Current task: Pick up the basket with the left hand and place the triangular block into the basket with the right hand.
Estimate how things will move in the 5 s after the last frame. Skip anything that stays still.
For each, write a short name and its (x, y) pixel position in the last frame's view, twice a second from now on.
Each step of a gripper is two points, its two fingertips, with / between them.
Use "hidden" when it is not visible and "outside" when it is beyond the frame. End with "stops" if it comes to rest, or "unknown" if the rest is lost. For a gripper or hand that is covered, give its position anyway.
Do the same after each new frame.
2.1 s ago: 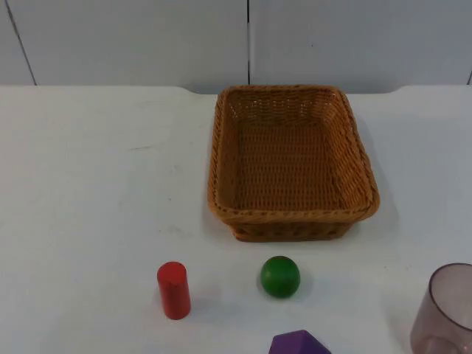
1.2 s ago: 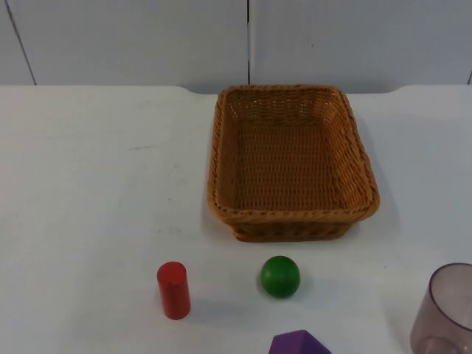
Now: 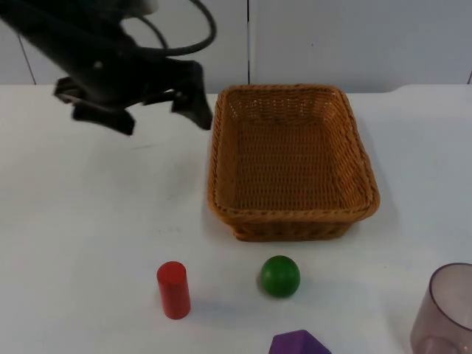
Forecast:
brown wicker basket: (291, 161) (291, 161) (295, 115) (289, 55) (208, 82) (83, 155) (64, 167) (60, 168) stops
robot's left gripper: (146, 128)/(206, 122) (207, 172)/(258, 166) (236, 153)/(243, 151) (230, 54)/(238, 50) (135, 85)/(144, 82) outside outside stops
robot's right gripper: outside outside outside outside outside outside outside (423, 265)/(440, 181) outside/(350, 275) outside/(322, 326) outside/(307, 312)

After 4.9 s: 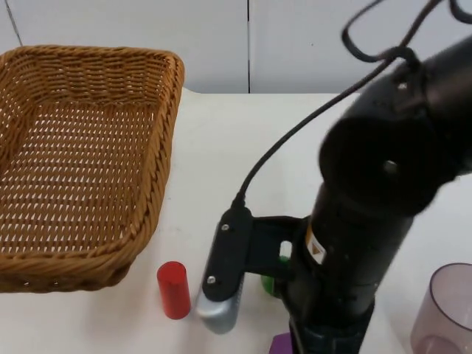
brown wicker basket: (59, 166) (60, 167) (59, 166) (59, 166) (59, 166) (61, 168) (61, 169) (62, 170) (62, 170) (62, 169) (83, 127)
purple triangular block: (299, 350) (299, 350) (299, 350) (297, 353) (318, 299) (321, 187) (176, 63) (93, 89) (98, 127) (100, 134) (119, 98)
robot's left gripper: outside outside outside outside outside outside outside outside outside outside outside/(7, 127)
robot's right gripper: outside/(310, 311) outside/(313, 316) outside/(301, 320) outside/(303, 340) (335, 319)/(332, 288) (360, 211)/(360, 177) (152, 38)/(169, 17) (84, 103)/(105, 85) (112, 7)/outside outside outside

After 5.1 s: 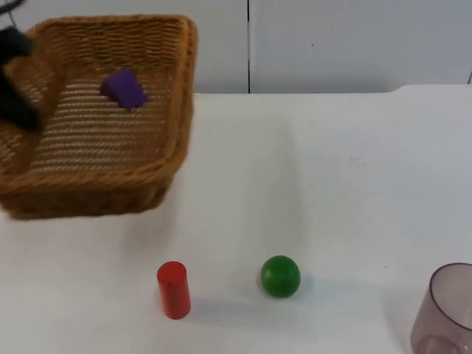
brown wicker basket: (88, 117) (210, 116) (242, 149) stops
purple triangular block: (124, 89) (232, 97) (261, 133) stops
robot's left gripper: (23, 126)/(31, 121) (164, 123)/(170, 120) (184, 150)/(217, 134) (131, 83)/(183, 64) (56, 80)/(130, 73) outside outside outside outside outside outside

